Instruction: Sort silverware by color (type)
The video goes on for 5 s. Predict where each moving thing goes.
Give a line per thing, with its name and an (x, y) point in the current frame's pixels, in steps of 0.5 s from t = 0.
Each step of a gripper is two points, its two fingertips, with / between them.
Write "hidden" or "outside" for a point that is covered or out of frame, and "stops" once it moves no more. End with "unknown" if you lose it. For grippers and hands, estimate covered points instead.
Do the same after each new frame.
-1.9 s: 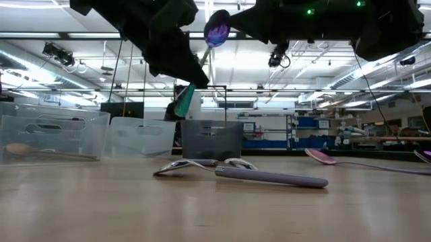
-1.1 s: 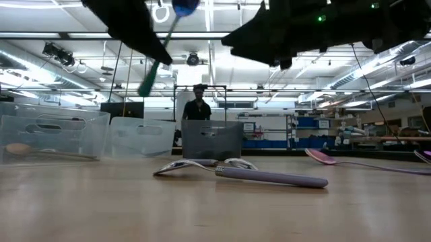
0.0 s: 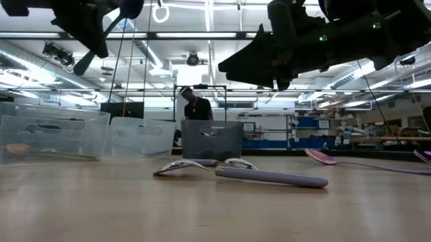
iridescent spoon with round bowl: (110, 30) (124, 42) (138, 53) (148, 66) (141, 86) (135, 105) (133, 122) (134, 138) stops
robot's left gripper: (107, 57)/(106, 57) (107, 77)/(106, 77) (122, 82)/(122, 83) (141, 83)/(141, 83) (133, 113)/(133, 113) (116, 124)/(116, 125) (115, 127)/(114, 128) (116, 123)/(111, 128) (140, 94)/(136, 105) (149, 68)/(146, 75) (135, 74)/(131, 74)
robot's right gripper: (220, 68)/(227, 77) (220, 69)/(227, 77) (219, 68)/(226, 76) (219, 67)/(225, 75) (219, 66)/(225, 75) (218, 67)/(224, 75) (218, 67)/(223, 75) (218, 67)/(223, 75) (219, 70)/(224, 78) (220, 86)/(225, 90) (227, 104)/(231, 108)

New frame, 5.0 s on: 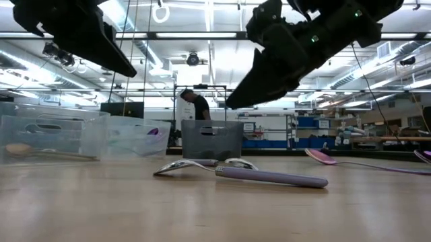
iridescent pink spoon: (364, 164) (364, 164) (364, 164) (364, 164) (364, 164) (365, 164) (366, 164) (356, 163) (317, 142) (278, 120) (228, 55)
robot's left gripper: (135, 74)/(131, 74) (139, 69)/(135, 65) (144, 68)/(142, 63) (144, 71)/(142, 66) (141, 72)/(138, 66) (140, 74)/(137, 67) (140, 74)/(136, 68) (139, 74)/(136, 68) (139, 74)/(134, 70) (142, 73)/(140, 67) (148, 69)/(149, 61)
robot's right gripper: (227, 104)/(231, 108) (245, 128)/(248, 131) (244, 138)/(247, 138) (263, 139)/(265, 138) (308, 142)/(308, 139) (346, 157)/(347, 153) (351, 169)/(353, 166) (343, 167)/(343, 167) (317, 151)/(317, 151) (271, 122)/(271, 123) (223, 51)/(223, 52)

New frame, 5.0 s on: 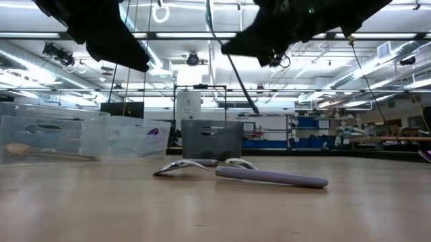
iridescent pink spoon: (228, 55) (211, 42) (199, 49) (194, 53) (193, 46) (192, 39) (192, 36) (189, 39) (178, 35) (156, 28) (141, 33)
robot's left gripper: (148, 69)/(149, 61) (183, 56)/(185, 45) (183, 83)/(187, 78) (177, 94)/(179, 91) (189, 80)/(192, 73) (204, 65)/(206, 58) (204, 64)/(205, 62) (200, 67)/(201, 65) (189, 61)/(189, 58) (166, 47)/(166, 45) (146, 54)/(146, 53)
robot's right gripper: (223, 51)/(223, 52) (208, 15)/(208, 16) (191, 43)/(191, 43) (189, 41)/(189, 42) (189, 23)/(189, 24) (189, 14)/(189, 15) (189, 28)/(190, 32) (193, 36)/(196, 47) (199, 44)/(204, 55) (209, 66)/(214, 74) (210, 70)/(215, 77)

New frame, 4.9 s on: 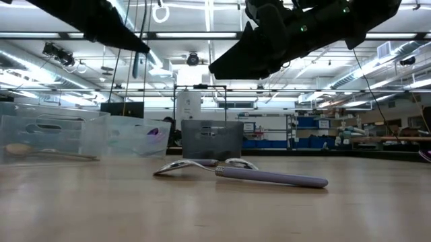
iridescent pink spoon: (142, 27) (137, 58) (133, 74) (126, 97) (122, 111) (119, 116) (125, 125) (135, 131) (139, 134) stops
robot's left gripper: (149, 50)/(149, 49) (132, 81)/(132, 83) (122, 96)/(122, 98) (114, 110)/(112, 112) (98, 117)/(96, 119) (106, 118)/(103, 120) (103, 133)/(101, 135) (126, 112)/(121, 121) (138, 86)/(138, 94) (147, 81)/(147, 86) (154, 81)/(154, 82)
robot's right gripper: (210, 70)/(215, 77) (211, 70)/(214, 77) (212, 69)/(214, 77) (212, 69)/(213, 77) (211, 68)/(213, 76) (211, 67)/(213, 76) (211, 67)/(213, 75) (212, 69)/(213, 77) (214, 73)/(215, 80) (217, 80)/(219, 88) (240, 107)/(241, 114)

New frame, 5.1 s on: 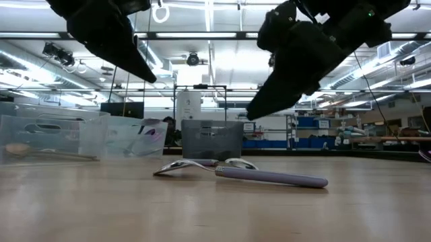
iridescent spoon with ornate handle: (428, 158) (428, 158) (428, 158) (428, 158) (427, 158) (426, 160) (420, 161) (388, 152) (324, 121) (270, 85) (244, 74)
robot's left gripper: (155, 80)/(155, 80) (158, 80)/(157, 78) (162, 80)/(163, 78) (162, 80)/(162, 80) (164, 82)/(165, 82) (162, 84)/(163, 84) (172, 53)/(165, 44) (160, 58)/(153, 46) (174, 76)/(173, 65) (184, 81)/(186, 72) (194, 80)/(198, 73)
robot's right gripper: (247, 111)/(247, 118) (306, 124)/(299, 128) (372, 132)/(372, 133) outside outside outside outside (393, 158)/(393, 159) (305, 115)/(306, 115) (266, 74)/(266, 74) (235, 71)/(236, 72)

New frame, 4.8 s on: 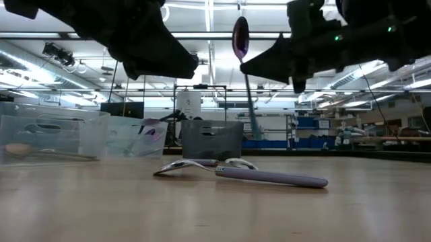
iridescent spoon with ornate handle: (246, 76) (240, 72) (231, 57) (228, 51) (224, 47) (207, 46) (187, 45) (167, 58) (147, 75) (127, 92) (124, 110)
robot's left gripper: (194, 75)/(198, 66) (196, 82)/(200, 75) (205, 84)/(214, 76) (229, 83)/(236, 76) (236, 74)/(237, 74) (232, 81)/(233, 80) (203, 69)/(203, 69) (156, 72)/(156, 72) (129, 93)/(129, 93) (114, 106)/(114, 107) (111, 119)/(110, 120)
robot's right gripper: (243, 70)/(243, 70) (235, 64)/(235, 65) (229, 47)/(229, 48) (226, 41)/(227, 42) (222, 29)/(222, 30) (223, 33)/(224, 39) (233, 43)/(235, 58) (232, 67)/(235, 78) (231, 71)/(235, 81) stops

